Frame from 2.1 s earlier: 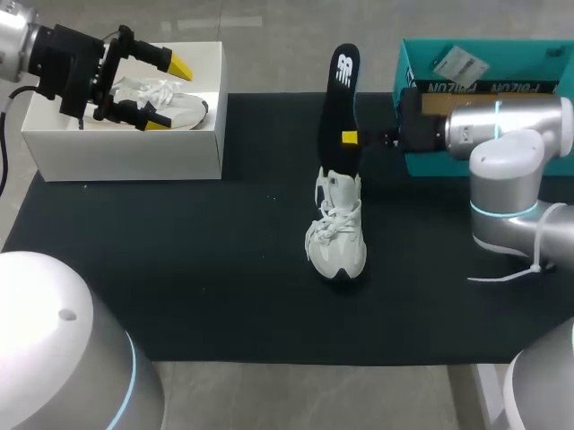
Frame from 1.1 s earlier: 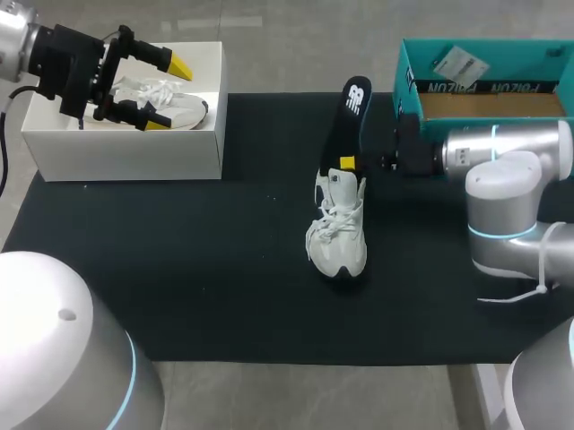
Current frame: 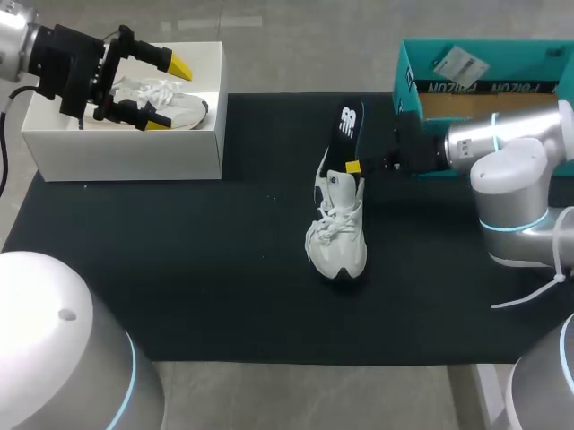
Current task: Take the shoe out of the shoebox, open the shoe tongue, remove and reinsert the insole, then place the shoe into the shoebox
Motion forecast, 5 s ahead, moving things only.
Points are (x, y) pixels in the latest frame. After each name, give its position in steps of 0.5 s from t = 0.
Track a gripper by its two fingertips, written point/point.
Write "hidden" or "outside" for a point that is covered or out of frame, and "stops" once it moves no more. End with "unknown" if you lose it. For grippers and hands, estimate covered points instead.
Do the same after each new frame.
black insole: (343, 167) (342, 171) (341, 180) (340, 195) (339, 198) (339, 203) (338, 209) (338, 213) stops
robot's right gripper: (347, 170)/(348, 170) (345, 158)/(352, 156) (347, 152)/(347, 152) (342, 174)/(345, 174) (343, 148)/(350, 147) (343, 161)/(344, 161) (339, 180)/(340, 180) (334, 167)/(343, 165) (336, 172)/(337, 172) (333, 174)/(338, 173) (329, 170)/(349, 165)

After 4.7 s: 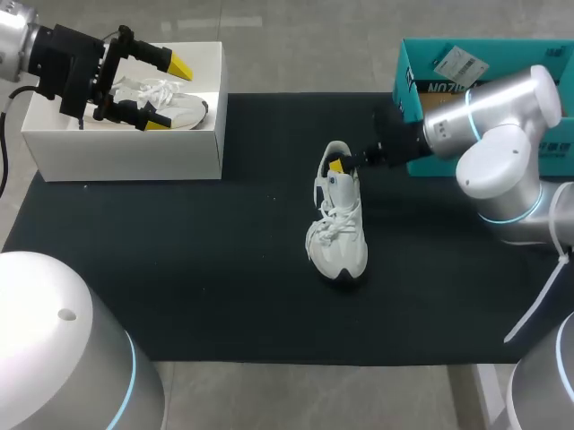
robot's right gripper: (332, 171)/(342, 168) (332, 166)/(353, 160) (340, 159)/(349, 156) (343, 154)/(343, 153) (348, 158)/(348, 158) (353, 163)/(353, 163) (345, 162)/(345, 162) (342, 179)/(343, 179) (336, 186)/(336, 186) (346, 174)/(346, 174) (340, 189)/(340, 189)

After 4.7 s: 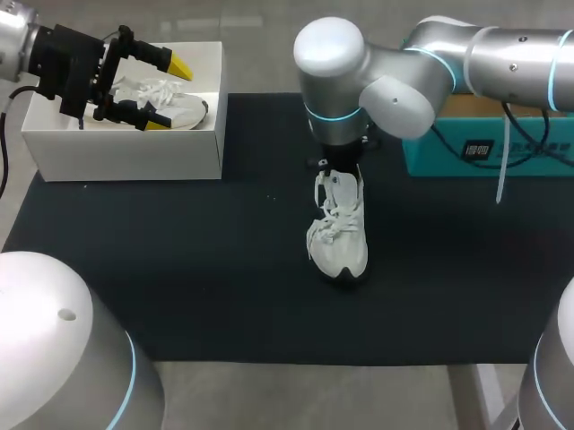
robot's right gripper: (347, 182)/(347, 182) (337, 189)/(337, 189) (335, 172)/(335, 172) (338, 183)/(338, 183) (340, 182)/(340, 182) (338, 195)/(338, 195) (336, 177)/(336, 177) (338, 177)/(338, 177) (347, 181)/(348, 181) (337, 181)/(337, 181) (334, 184)/(336, 184)

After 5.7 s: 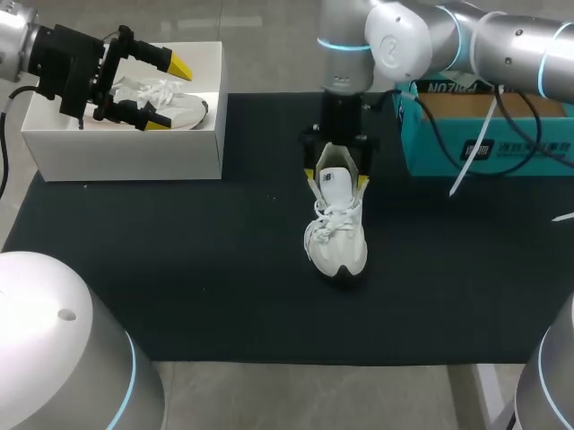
robot's right gripper: (314, 183)/(355, 189) (312, 185)/(354, 190) (315, 188)/(357, 193) (337, 190)/(345, 191) (338, 192)/(344, 192) (342, 184)/(343, 184) (346, 193)/(346, 193) (330, 180)/(330, 180) (324, 183)/(325, 183) (336, 155)/(336, 154) (340, 151)/(347, 131)

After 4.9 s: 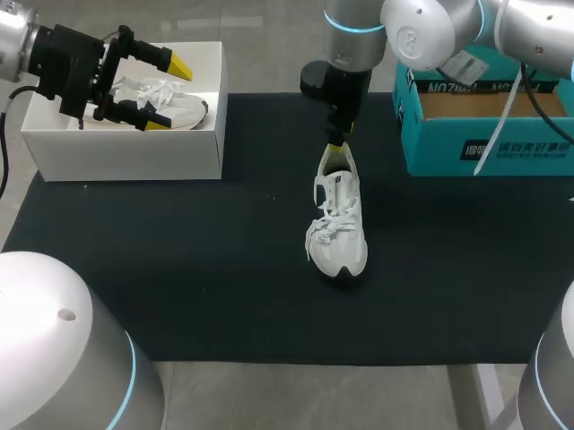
white sneaker: (338, 214) (338, 214) (338, 214) (338, 212) (338, 206) (339, 171) (340, 136) (350, 118) (380, 52) (378, 47) (430, 48)
robot's right gripper: (338, 151)/(346, 135) (344, 153)/(339, 124) (345, 161)/(342, 133) (342, 164)/(342, 145) (336, 159)/(336, 154) (337, 116)/(337, 110) (341, 82)/(342, 77) (345, 66)/(345, 60) outside outside outside

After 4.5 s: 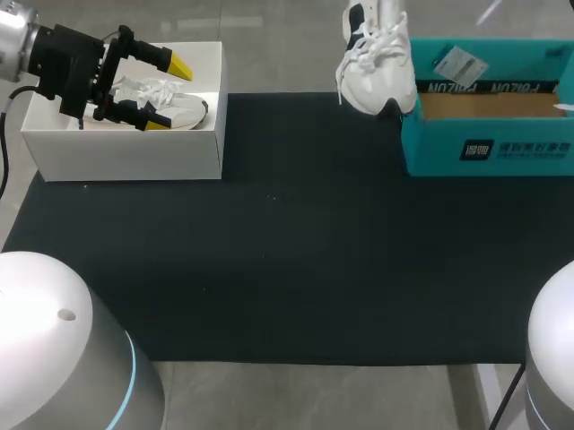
white sneaker: (378, 47) (430, 48) (482, 49) (529, 53) (568, 64) (572, 72) (571, 69) (568, 50) (552, 32) (533, 13) (531, 13)
robot's right gripper: outside outside outside outside (563, 14)/(561, 8) (563, 14)/(561, 8) outside outside outside outside outside

